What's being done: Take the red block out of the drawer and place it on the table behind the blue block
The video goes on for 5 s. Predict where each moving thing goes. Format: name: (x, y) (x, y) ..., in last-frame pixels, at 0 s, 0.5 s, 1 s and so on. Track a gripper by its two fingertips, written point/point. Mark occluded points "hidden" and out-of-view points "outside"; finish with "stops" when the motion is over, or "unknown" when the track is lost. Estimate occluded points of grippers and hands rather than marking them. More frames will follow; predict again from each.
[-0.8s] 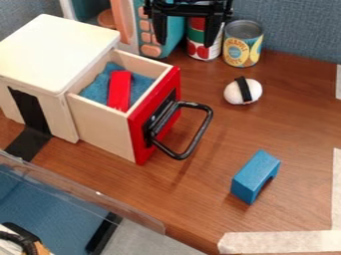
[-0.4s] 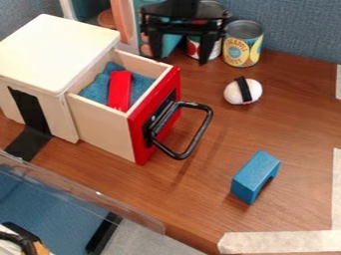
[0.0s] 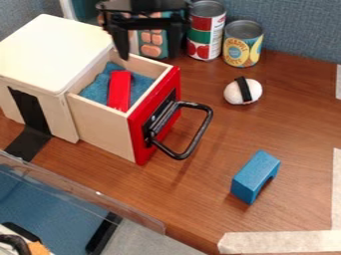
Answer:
wooden drawer with red front: (125, 106) (125, 106) (125, 106) (125, 106) (125, 106) (125, 106) (127, 106) (128, 105) (129, 108) (129, 110) (129, 112)
black gripper: (124, 59)/(173, 58) (113, 73)/(160, 74) (107, 81)/(152, 83) (105, 81)/(149, 84) (94, 88)/(137, 92) (89, 95)/(131, 99) (94, 95)/(133, 100) (99, 95)/(134, 101) (104, 94)/(136, 98) (108, 92)/(137, 95) (112, 86)/(140, 88)

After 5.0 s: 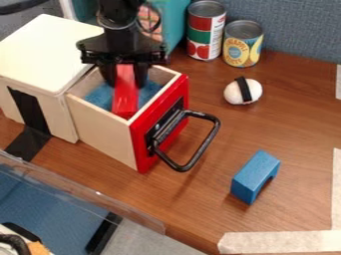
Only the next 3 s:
red block: (125, 91) (144, 81) (181, 94) (226, 102) (263, 106) (261, 124) (259, 128)
black gripper: (112, 86)/(140, 88) (130, 75)/(160, 77) (168, 86)/(199, 92) (214, 95)/(243, 100) (248, 101)/(279, 105) (250, 115)/(281, 124) (237, 100)/(281, 114)

